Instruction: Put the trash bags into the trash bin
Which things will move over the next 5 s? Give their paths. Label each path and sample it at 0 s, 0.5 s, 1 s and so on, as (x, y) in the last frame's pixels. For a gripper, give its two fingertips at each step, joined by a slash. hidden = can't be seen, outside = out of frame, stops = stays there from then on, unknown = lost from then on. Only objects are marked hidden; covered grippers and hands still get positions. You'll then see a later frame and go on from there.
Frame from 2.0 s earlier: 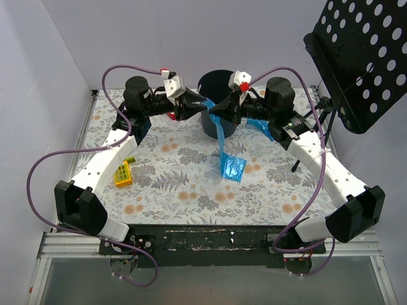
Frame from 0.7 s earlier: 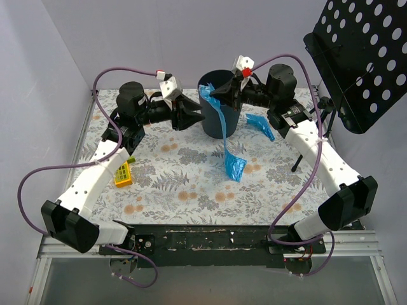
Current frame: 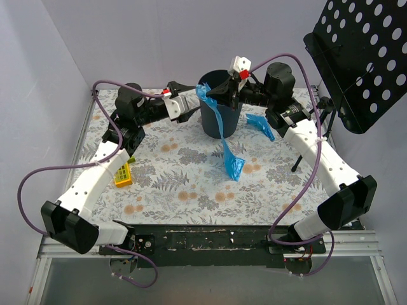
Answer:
blue plastic trash bag: (224, 135) (223, 125) (211, 123) (205, 113) (210, 120) (217, 128) (220, 131) (216, 129) (216, 130) stops
robot's left gripper: (196, 88)/(202, 106) (211, 104)/(211, 106) (202, 103)/(209, 111) (174, 69)/(188, 87) (202, 84)/(207, 102) (218, 99)/(218, 102) (211, 103)/(212, 105) (208, 103)/(209, 104) (209, 103)/(210, 104) (204, 103)/(211, 114) (195, 103)/(201, 112)
robot's right gripper: (206, 93)/(206, 93) (203, 83)/(203, 83) (187, 67)/(187, 67) (202, 77)/(202, 77) (204, 86)/(204, 86) (208, 81)/(208, 81) (216, 77)/(225, 69) (208, 98)/(213, 91) (205, 100)/(207, 97) (206, 106)/(206, 106) (210, 113)/(210, 113)

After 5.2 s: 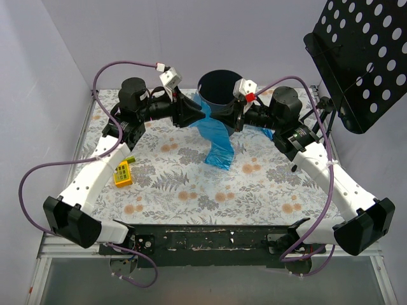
blue plastic trash bag: (214, 133) (214, 133) (215, 134) (215, 136) (215, 137) (215, 138) (215, 139) (213, 134) (209, 133) (205, 137) (205, 138)
robot's left gripper: (202, 108)/(206, 115) (207, 107)/(209, 115) (211, 110)/(211, 113) (209, 110)/(209, 111) (208, 110)/(209, 111) (208, 110)/(209, 111) (208, 110)/(208, 112) (199, 106)/(200, 107) (185, 103)/(186, 104) (188, 110)/(189, 111) (189, 109)/(190, 110)
robot's right gripper: (210, 114)/(210, 114) (210, 114)/(210, 114) (210, 114)/(210, 114) (213, 112)/(213, 112) (216, 115)/(220, 106) (209, 114)/(212, 107) (208, 110)/(208, 110) (215, 104)/(215, 104) (227, 109)/(227, 109) (203, 99)/(212, 89) (190, 104)/(201, 97)

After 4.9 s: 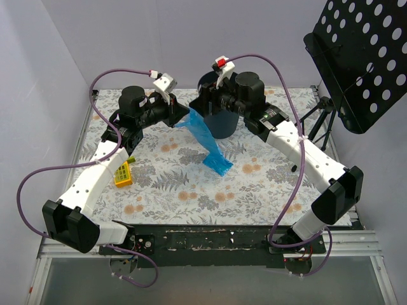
blue plastic trash bag: (205, 138) (206, 137) (209, 137) (211, 138) (213, 134) (217, 132) (217, 138) (216, 140) stops
robot's left gripper: (189, 109)/(190, 110) (189, 109)/(190, 110) (187, 111)/(188, 112) (196, 113)/(206, 123) (199, 115)/(200, 115) (171, 109)/(184, 111) (191, 94)/(205, 113) (209, 101)/(218, 123) (209, 101)/(218, 120) (209, 100)/(218, 116) (202, 100)/(213, 114)
robot's right gripper: (190, 103)/(201, 96) (192, 114)/(199, 109) (204, 117)/(204, 117) (208, 119)/(208, 119) (215, 113)/(215, 113) (234, 103)/(234, 103) (222, 111)/(222, 111) (216, 112)/(216, 112) (215, 113)/(215, 113) (217, 115)/(217, 115) (217, 121)/(217, 121)

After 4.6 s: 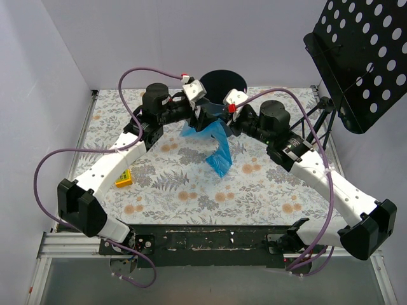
blue plastic trash bag: (214, 140) (216, 142) (212, 143) (208, 144) (207, 144) (206, 143) (205, 142) (204, 140) (205, 139) (205, 138) (206, 136)
robot's left gripper: (209, 101)/(218, 117) (197, 105)/(209, 117) (200, 119)/(201, 119) (195, 116)/(197, 117) (193, 113)/(194, 114) (192, 111)/(193, 112) (189, 110)/(191, 111) (185, 111)/(188, 112) stops
robot's right gripper: (217, 115)/(217, 115) (219, 123)/(219, 123) (235, 121)/(235, 121) (211, 125)/(215, 116) (191, 124)/(197, 116) (199, 114)/(203, 110) (194, 121)/(199, 115) (206, 110)/(206, 110) (223, 103)/(223, 103) (198, 121)/(204, 110) (201, 112)/(201, 112)

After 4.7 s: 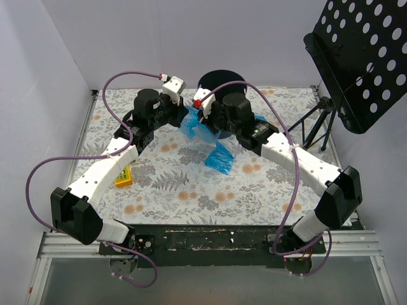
robot's left gripper: (188, 110)/(189, 111) (184, 120)/(187, 122) (183, 115)/(185, 116) (184, 110)/(186, 111) (184, 106)/(185, 107) (181, 107)/(182, 107) (188, 108)/(189, 109) (190, 113)/(191, 114) stops
robot's right gripper: (198, 118)/(198, 118) (214, 100)/(214, 100) (221, 109)/(227, 101) (194, 127)/(202, 111) (186, 122)/(199, 106) (204, 110)/(204, 110) (222, 106)/(222, 106) (215, 119)/(224, 106) (184, 126)/(193, 110) (190, 119)/(200, 103) (193, 116)/(202, 100)

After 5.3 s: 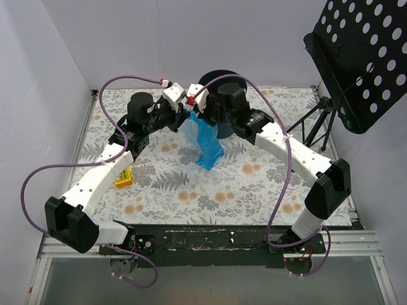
blue plastic trash bag: (204, 138) (206, 128) (199, 120) (195, 112) (193, 107) (192, 119) (181, 136) (189, 135) (197, 133) (209, 131) (229, 126)
robot's left gripper: (189, 112)/(191, 114) (176, 114)/(196, 121) (183, 119)/(185, 119) (160, 108)/(161, 108) (146, 108)/(148, 108) (161, 107)/(162, 108) (169, 108)/(170, 109) (169, 109)/(170, 111) (152, 129)/(154, 129) (154, 140)/(169, 150) (197, 127)/(208, 145)
robot's right gripper: (196, 112)/(196, 112) (201, 102)/(201, 102) (208, 97)/(208, 97) (232, 92)/(232, 92) (251, 96)/(251, 96) (227, 120)/(238, 106) (208, 134)/(217, 120) (199, 140)/(204, 128) (246, 103)/(246, 103) (254, 99)/(254, 99) (251, 87)/(251, 87)

